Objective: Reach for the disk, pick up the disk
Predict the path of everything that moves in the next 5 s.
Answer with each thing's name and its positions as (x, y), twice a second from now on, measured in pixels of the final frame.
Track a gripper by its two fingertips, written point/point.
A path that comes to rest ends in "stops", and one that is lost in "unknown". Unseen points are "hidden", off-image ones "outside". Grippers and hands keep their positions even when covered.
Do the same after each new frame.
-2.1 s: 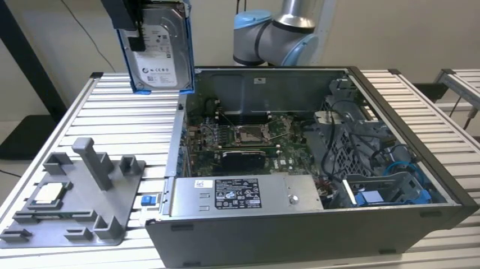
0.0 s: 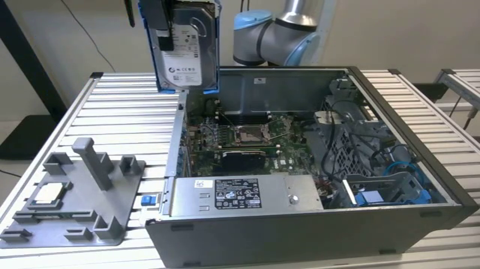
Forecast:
hard drive in blue caddy: (183, 46) (188, 46) (192, 46) (197, 46) (201, 46) (206, 46) (211, 46) (217, 46) (228, 46) (236, 46) (244, 46)
gripper: (168, 47)/(168, 47) (173, 47)/(173, 47) (178, 47)/(178, 47) (183, 47)/(183, 47) (187, 47)/(187, 47) (191, 47)/(191, 47) (196, 47)/(196, 47) (202, 46)/(202, 46) (210, 46)/(210, 46) (219, 46)/(219, 46) (227, 46)/(227, 46)

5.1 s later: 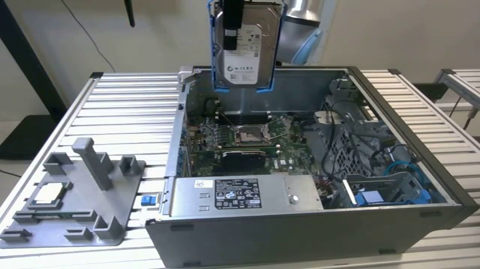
hard drive in blue caddy: (246, 46) (252, 46) (258, 45) (263, 45) (269, 45) (272, 45) (277, 46) (282, 48) (287, 50) (292, 53) (296, 58)
gripper: (228, 46)/(228, 46) (234, 46)/(234, 46) (240, 46)/(240, 46) (245, 46)/(245, 46) (250, 46)/(250, 46) (254, 46)/(254, 46) (257, 46)/(257, 46) (262, 46)/(262, 46) (268, 48)/(268, 48) (272, 52)/(272, 52) (276, 57)/(276, 57)

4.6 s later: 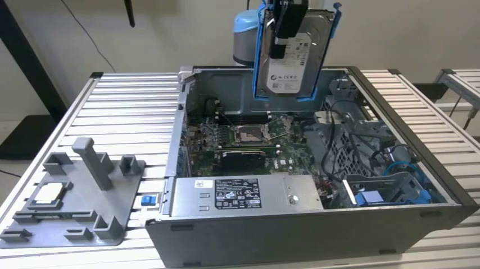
hard drive in blue caddy: (293, 53) (297, 59) (302, 65) (307, 70) (311, 76) (317, 83) (324, 92) (329, 100) (336, 108) (346, 115) (359, 120)
gripper: (272, 53)/(272, 53) (277, 58)/(277, 58) (281, 64)/(281, 64) (285, 70)/(285, 70) (289, 77)/(289, 77) (293, 84)/(293, 84) (297, 93)/(297, 93) (302, 102)/(302, 102) (307, 112)/(307, 112) (313, 123)/(313, 123) (325, 126)/(325, 126)

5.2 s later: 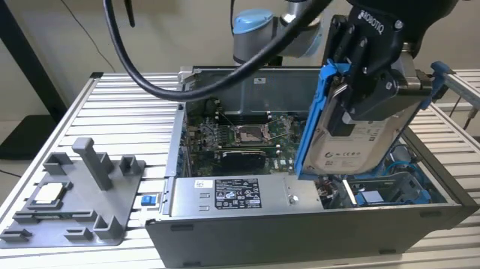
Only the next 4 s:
hard drive in blue caddy: (364, 123) (378, 123) (392, 123) (407, 124) (416, 124) (423, 125) (429, 125) (435, 125) (440, 126)
gripper: (333, 126)/(333, 126) (351, 126)/(351, 126) (369, 126)/(369, 126) (386, 127)/(386, 127) (400, 128)/(400, 128) (411, 129)/(411, 129) (416, 129)/(416, 129) stops

